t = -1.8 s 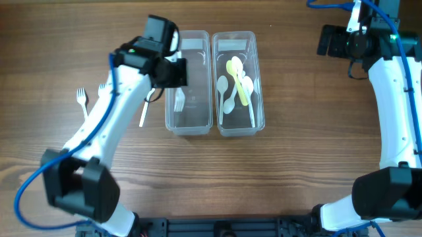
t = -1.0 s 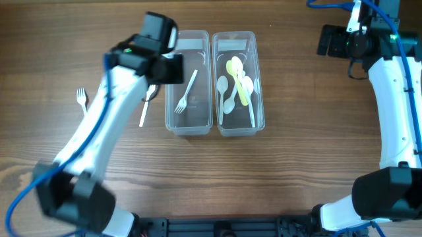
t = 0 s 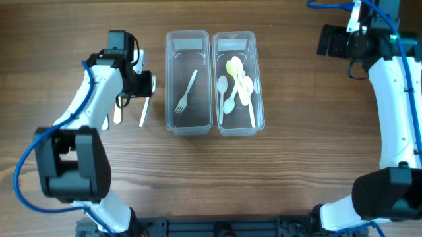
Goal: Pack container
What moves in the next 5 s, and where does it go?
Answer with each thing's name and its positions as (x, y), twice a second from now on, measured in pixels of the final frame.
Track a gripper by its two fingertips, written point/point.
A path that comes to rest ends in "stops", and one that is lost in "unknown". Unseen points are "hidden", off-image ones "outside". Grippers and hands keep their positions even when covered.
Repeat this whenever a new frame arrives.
white plastic fork: (147, 101) (147, 101) (148, 102) (136, 75) (177, 79) (191, 101) stops
robot's left gripper: (138, 90)/(149, 90) (145, 100)/(153, 100) (148, 102)/(148, 102) (137, 73)/(137, 73) (179, 81)/(181, 81) (178, 85)/(196, 86) (116, 83)/(140, 80) (94, 90)/(116, 85) (106, 97)/(125, 94) (115, 102)/(134, 101) (115, 99)/(135, 98)

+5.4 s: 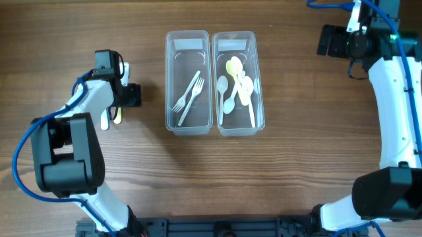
yellow plastic fork: (119, 99) (129, 101) (119, 82) (157, 87) (188, 92) (189, 96) (191, 100) stops
robot's left gripper: (117, 97)/(137, 97) (128, 98)/(129, 98) (119, 77)/(120, 77) (170, 73)/(171, 73) (181, 88)/(196, 88) (146, 82)/(164, 80) (77, 100)/(96, 91) (80, 106)/(98, 97) (92, 102)/(109, 95) (96, 105)/(113, 98) (97, 104)/(115, 98)

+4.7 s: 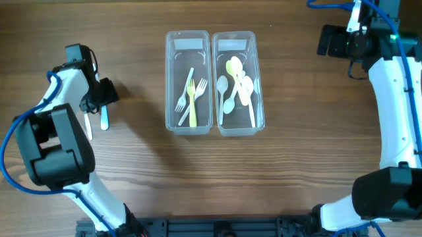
white plastic fork: (193, 101) (193, 101) (193, 101) (193, 101) (193, 99) (192, 87) stops
yellow plastic fork: (192, 103) (192, 103) (192, 103) (192, 103) (191, 103) (184, 104) stops
light blue plastic fork: (104, 107) (106, 106) (104, 99) (131, 87) (172, 82) (187, 102) (190, 106) stops
white plastic fork: (85, 113) (85, 113) (85, 113) hidden hidden (85, 113) (85, 113) (85, 113) (85, 113) (89, 112) (93, 110)
robot's left gripper: (96, 104)/(114, 98) (105, 101)/(110, 99) (107, 100)/(107, 100) (106, 73)/(107, 72) (177, 75)/(178, 75) (178, 80)/(190, 80) (103, 76)/(127, 70) (55, 104)/(78, 90) (74, 109)/(93, 97) (78, 105)/(99, 95) (84, 106)/(105, 98)

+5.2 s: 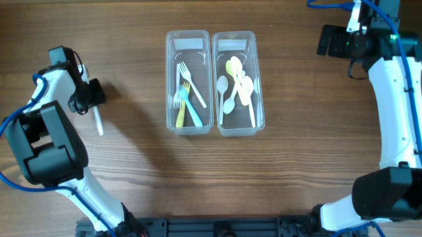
white plastic fork: (95, 109) (99, 109) (138, 86) (176, 80) (194, 100) (198, 103) stops
robot's left gripper: (96, 102)/(100, 100) (99, 103)/(100, 103) (123, 63)/(123, 62) (185, 72)/(185, 72) (182, 76)/(201, 75) (131, 53)/(169, 48) (77, 60)/(115, 47) stops
robot's right gripper: (323, 40)/(360, 45) (323, 40)/(360, 45) (323, 40)/(360, 45) (323, 40)/(360, 45) (323, 40)/(360, 45) (323, 40)/(360, 45) (323, 40)/(360, 45) (323, 40)/(361, 45) (330, 30)/(376, 32) (378, 106)/outside (299, 118)/(338, 111)

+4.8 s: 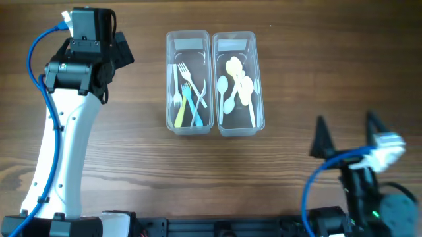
robot's left gripper: (76, 60)/(115, 47) (76, 60)/(115, 47) (76, 60)/(115, 47) (76, 60)/(115, 47) (76, 60)/(115, 48) (76, 60)/(115, 47) (32, 76)/(80, 55) (62, 141)/(104, 129) (109, 138)/(141, 133) (109, 141)/(141, 135) (109, 144)/(140, 137)
robot's right gripper: (318, 115)/(363, 109) (296, 123)/(333, 117) (292, 125)/(326, 120) stops

